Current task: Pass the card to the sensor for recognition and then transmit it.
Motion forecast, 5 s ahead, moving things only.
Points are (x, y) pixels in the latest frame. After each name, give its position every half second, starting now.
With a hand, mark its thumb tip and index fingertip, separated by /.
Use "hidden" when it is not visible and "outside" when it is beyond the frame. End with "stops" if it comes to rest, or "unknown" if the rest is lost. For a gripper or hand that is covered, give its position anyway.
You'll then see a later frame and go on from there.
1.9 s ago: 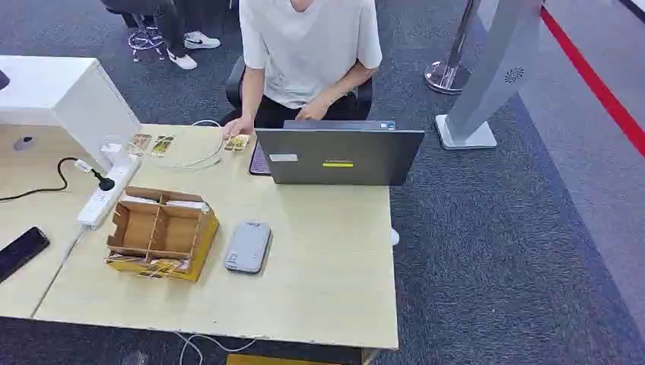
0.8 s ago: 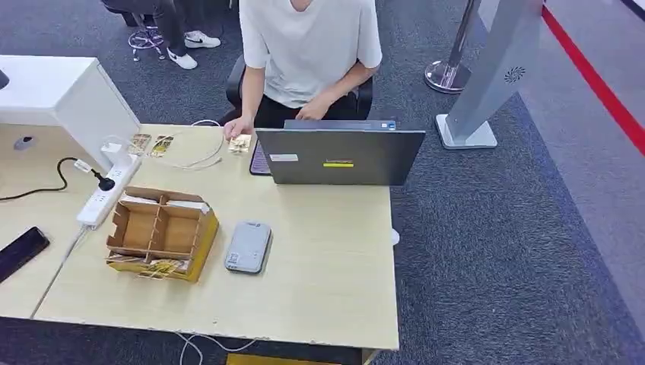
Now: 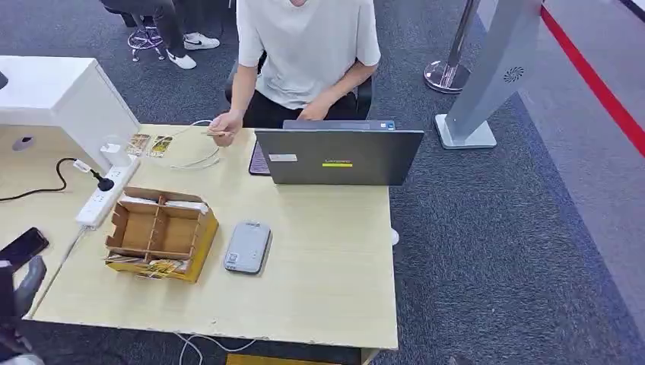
yellow printed card: (215, 133) (154, 140) (102, 145) (73, 139) (91, 133) (93, 119) (89, 112) (118, 123) (185, 169) (227, 207) (221, 223)
robot hand: (38, 258)/(4, 264) (38, 229)/(3, 231) (48, 190)/(1, 184) (68, 149)/(5, 81) (95, 143)/(49, 70) (90, 123)/(82, 100) (92, 116)/(90, 104) (120, 127)/(119, 116) (191, 171)/(192, 160) (228, 210)/(229, 198) (220, 227)/(221, 213)
human hand on the left: (213, 130)/(211, 134) (153, 136)/(152, 143) (101, 141)/(100, 148) (76, 130)/(79, 138) (83, 124)/(79, 129) (85, 113)/(81, 117) (212, 122)/(210, 130) (242, 132)/(240, 140) stops

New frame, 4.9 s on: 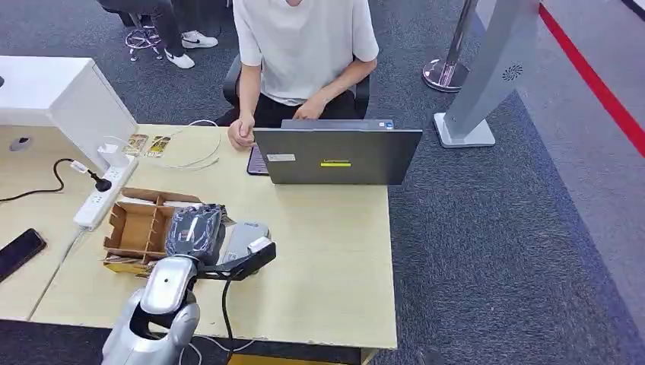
yellow printed card: (222, 222) (218, 226) (229, 234) (238, 234) (219, 193) (170, 130) (197, 148) (223, 167) (229, 170) stops
robot hand: (221, 226)/(222, 212) (218, 230)/(218, 217) (229, 238)/(231, 225) (237, 239)/(239, 225) (217, 197)/(214, 184) (162, 133)/(151, 119) (176, 145)/(159, 106) (190, 157)/(168, 94) (191, 201)/(170, 137) (189, 254)/(170, 194) (182, 281)/(165, 225)
human hand on the left: (244, 133)/(244, 141) (244, 133)/(244, 141) (243, 133)/(243, 141) (243, 133)/(243, 141) (225, 129)/(227, 140) (156, 114)/(168, 136) (183, 129)/(185, 141) (209, 144)/(202, 146) (224, 142)/(218, 146) (235, 137)/(233, 143) (242, 133)/(242, 142)
human hand on the right: (299, 112)/(294, 121) (299, 112)/(294, 121) (299, 112)/(294, 121) (299, 112)/(294, 121) (300, 112)/(295, 121) (301, 113)/(296, 121) (301, 113)/(296, 121) (301, 113)/(296, 121) (301, 113)/(296, 121) (301, 113)/(296, 121) (295, 68)/(290, 73)

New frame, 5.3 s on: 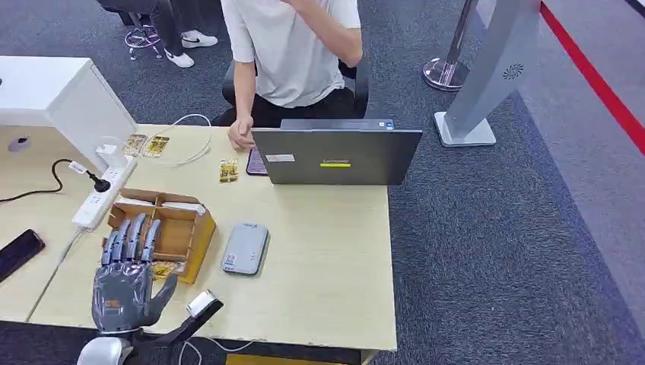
yellow printed card: (162, 268) (162, 268) (162, 268) (162, 268) (162, 268) (159, 269) (157, 270) (157, 270) (169, 301) (180, 333) (180, 334)
robot hand: (173, 275)/(157, 221) (162, 285)/(149, 234) (164, 287)/(153, 236) (165, 288)/(157, 238) (166, 289)/(160, 240) (154, 285)/(143, 236) (142, 282)/(130, 239) (134, 277)/(133, 260) (131, 276)/(134, 269) (130, 277)/(133, 271) (129, 279)/(126, 262)
human hand on the right: (285, 1)/(281, 0) outside outside outside outside outside (277, 104)/(273, 112) (283, 107)/(278, 116) stops

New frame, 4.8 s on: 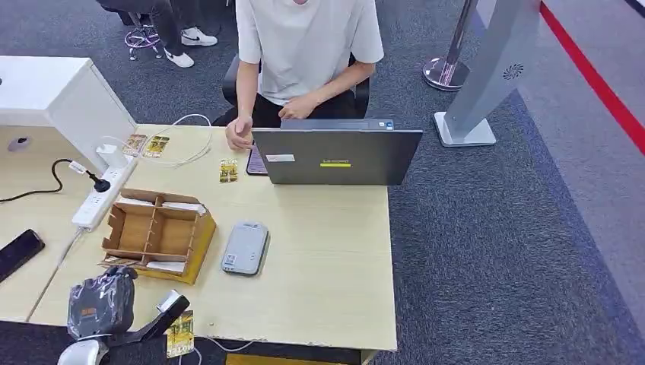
robot hand: (129, 277)/(132, 271) (130, 282)/(118, 248) (129, 291)/(111, 240) (125, 290)/(105, 239) (108, 286)/(86, 236) (118, 283)/(99, 233) (126, 279)/(109, 228) (124, 278)/(109, 226) (122, 277)/(105, 226) stops
human hand on the left: (239, 131)/(240, 141) (239, 131)/(240, 141) (239, 131)/(240, 141) (243, 132)/(242, 142) (242, 132)/(242, 142) (241, 131)/(241, 141) (223, 142)/(207, 153) (199, 174)/(175, 184) (195, 187)/(169, 196) stops

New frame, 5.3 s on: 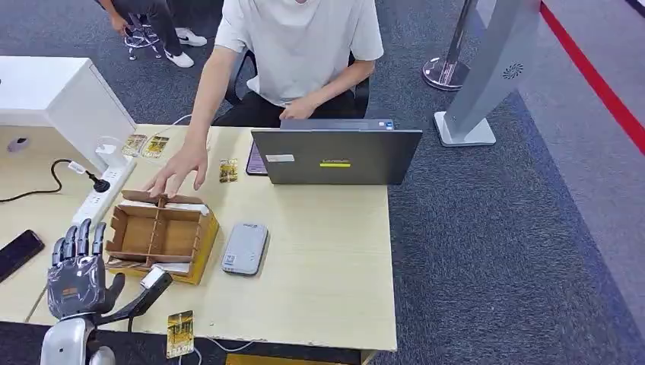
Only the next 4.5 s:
yellow printed card: (122, 264) (122, 264) (123, 263) (124, 261) (125, 258) (122, 242) (118, 188) (131, 132) (173, 140) (213, 155)
robot hand: (120, 274)/(102, 223) (117, 276)/(100, 226) (115, 272)/(104, 236) (112, 268)/(108, 247) (111, 262)/(109, 250) (106, 246)/(104, 235) (100, 192)/(97, 181) (109, 135)/(104, 117) (121, 146)/(110, 106) (124, 166)/(105, 109)
human hand on the left: (197, 188)/(170, 197) (195, 189)/(170, 197) (195, 189)/(170, 197) (195, 189)/(170, 197) (195, 189)/(170, 197) (195, 188)/(170, 197) (159, 158)/(147, 178) (117, 119)/(118, 142) (165, 135)/(158, 142) (210, 150)/(203, 157)

